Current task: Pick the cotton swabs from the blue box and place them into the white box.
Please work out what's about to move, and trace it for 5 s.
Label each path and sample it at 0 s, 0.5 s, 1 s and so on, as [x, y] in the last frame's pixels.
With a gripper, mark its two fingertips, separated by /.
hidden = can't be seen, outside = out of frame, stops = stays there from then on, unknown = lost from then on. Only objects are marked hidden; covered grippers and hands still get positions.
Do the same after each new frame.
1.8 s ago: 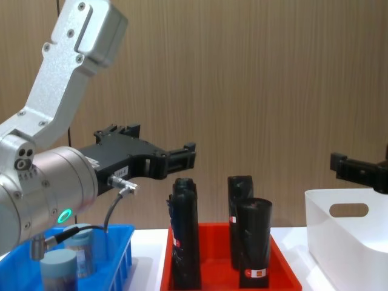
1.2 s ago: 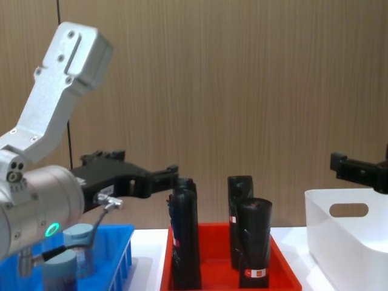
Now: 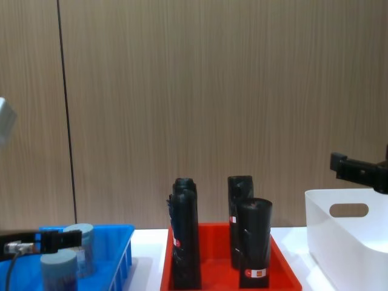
cotton swab jar with blue lid: [59, 278] [59, 278] [59, 278] [59, 278] [64, 272] [69, 263] [77, 249] [97, 214] [127, 193] [163, 184] [198, 174]
left gripper: [48, 233]/[75, 238] [46, 244]/[72, 250] [48, 248]/[73, 254] [58, 253]/[78, 260] [62, 250]/[81, 257] [64, 245]/[83, 252] [70, 234]/[89, 241] [87, 199]/[107, 208] [114, 178]/[133, 188] [148, 167]/[164, 176] [182, 155]/[195, 165]

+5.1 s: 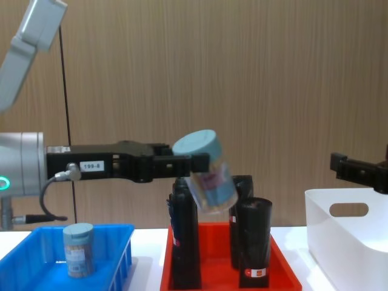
cotton swab jar with blue lid: [206, 172] [221, 174] [223, 178] [223, 178] [223, 179] [223, 179] [223, 179] [223, 179] [223, 179] [223, 178] [224, 175]
left gripper: [189, 153]/[201, 162] [204, 155]/[215, 166] [206, 157]/[218, 170] stops
right gripper: [336, 161]/[387, 152] [336, 161]/[387, 152] [335, 162]/[387, 152] [327, 167]/[378, 153] [311, 174]/[356, 153] [284, 186]/[320, 158] [251, 202]/[281, 168] [236, 209]/[264, 174] [230, 212]/[258, 178] [223, 214]/[253, 183] [221, 211]/[250, 183]

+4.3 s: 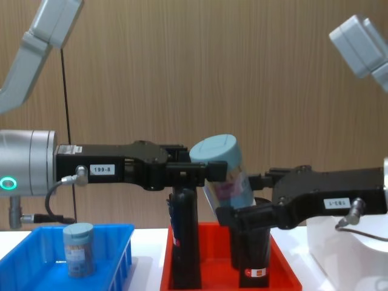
cotton swab jar with blue lid: [223, 179] [223, 176] [225, 173] [228, 170] [251, 165] [303, 156] [356, 148] [376, 169] hidden hidden hidden
left gripper: [206, 158]/[218, 171] [205, 157]/[217, 170] [203, 156]/[218, 171] [199, 154]/[219, 174] [196, 153]/[219, 175] stops
right gripper: [224, 216]/[254, 182] [222, 212]/[251, 183] [222, 210]/[251, 183] [225, 207]/[254, 181] [248, 201]/[275, 178] [299, 189]/[322, 170] [350, 176]/[369, 162] [379, 187]/[387, 173] [382, 205]/[387, 192] [379, 210]/[387, 197] [371, 207]/[387, 195]

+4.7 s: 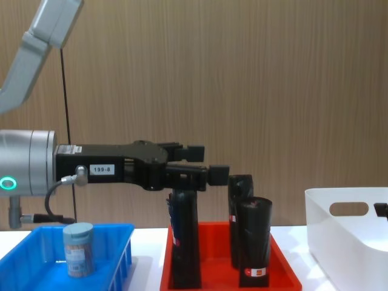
left gripper: [196, 153]/[219, 175] [195, 155]/[223, 177] [190, 155]/[225, 178] [182, 153]/[223, 175] [171, 149]/[218, 171] [157, 142]/[208, 163] [142, 134]/[196, 154] [135, 130]/[191, 150] stops
right gripper: [379, 209]/[387, 196] [366, 206]/[387, 194] [353, 197]/[387, 186] [342, 179]/[387, 168] [336, 166]/[387, 155] [336, 161]/[387, 152] [336, 161]/[387, 152] [335, 163]/[386, 153] [330, 168]/[382, 158] [307, 182]/[356, 171] [277, 198]/[322, 186]

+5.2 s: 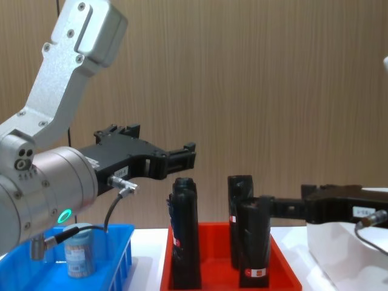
black garbage bag roll: [255, 244] [255, 244] [255, 244] [255, 244] [258, 243] [262, 235] [277, 198] [309, 178] [344, 164] [375, 161] [383, 204]
right gripper: [265, 204]/[308, 192] [254, 214]/[295, 202] [243, 223]/[283, 209] [238, 227]/[274, 213] [245, 226]/[268, 215] [251, 211]/[272, 203] [268, 169]/[289, 162] [300, 148]/[322, 142] [335, 135]/[357, 130] [364, 128]/[386, 123] [368, 143]/[387, 137]

